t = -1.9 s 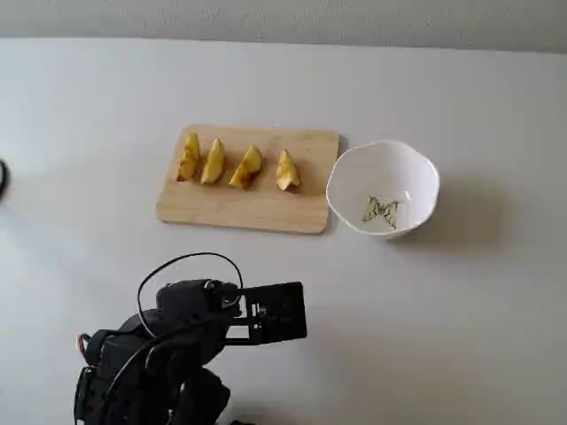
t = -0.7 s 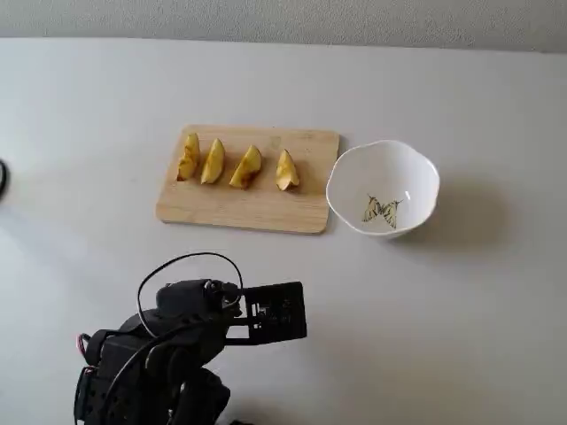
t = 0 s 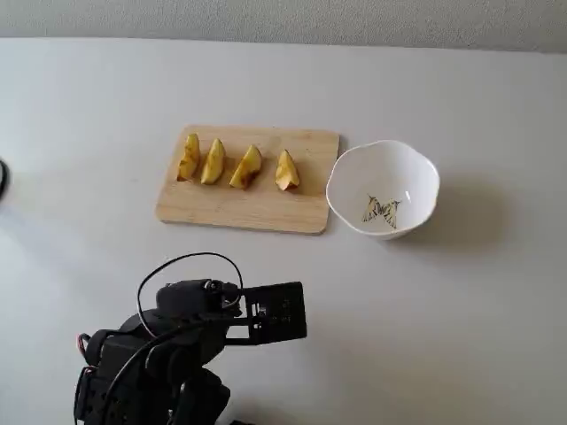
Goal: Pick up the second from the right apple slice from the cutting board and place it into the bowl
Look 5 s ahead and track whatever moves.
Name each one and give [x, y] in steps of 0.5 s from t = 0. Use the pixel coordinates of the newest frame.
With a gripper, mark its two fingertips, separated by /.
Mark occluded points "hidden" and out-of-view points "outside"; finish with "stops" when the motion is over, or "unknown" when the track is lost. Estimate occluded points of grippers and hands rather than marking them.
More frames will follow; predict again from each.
apple slice: [246, 166] [246, 166] [246, 166] [246, 166] [246, 166] [248, 168] [251, 171] [238, 168] [253, 106] [331, 147] [384, 193]
gripper: [238, 301]/[238, 301] [238, 301]/[238, 301] [237, 299]/[237, 299] [227, 253]/[212, 233] [245, 177]/[216, 148] [268, 176]/[237, 145] [266, 176]/[251, 161] [247, 170]/[240, 163] [281, 112]/[276, 99] [375, 148]/[372, 134] [392, 195]/[390, 168]

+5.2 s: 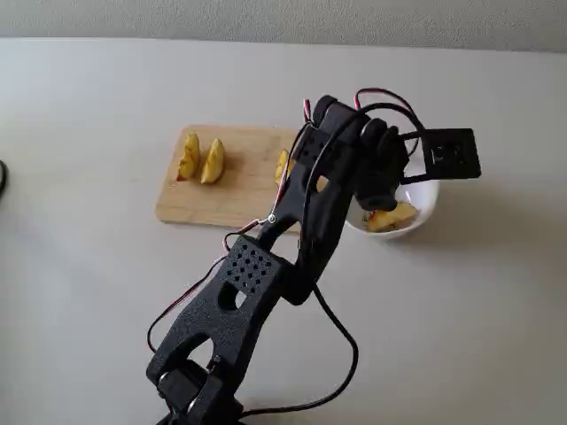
gripper: [392, 195]/[388, 144] [384, 158]/[369, 95] [218, 60]/[211, 45] [37, 173]/[37, 173] [169, 270]/[169, 270] [234, 286]/[234, 286] [246, 301]/[246, 301] stops

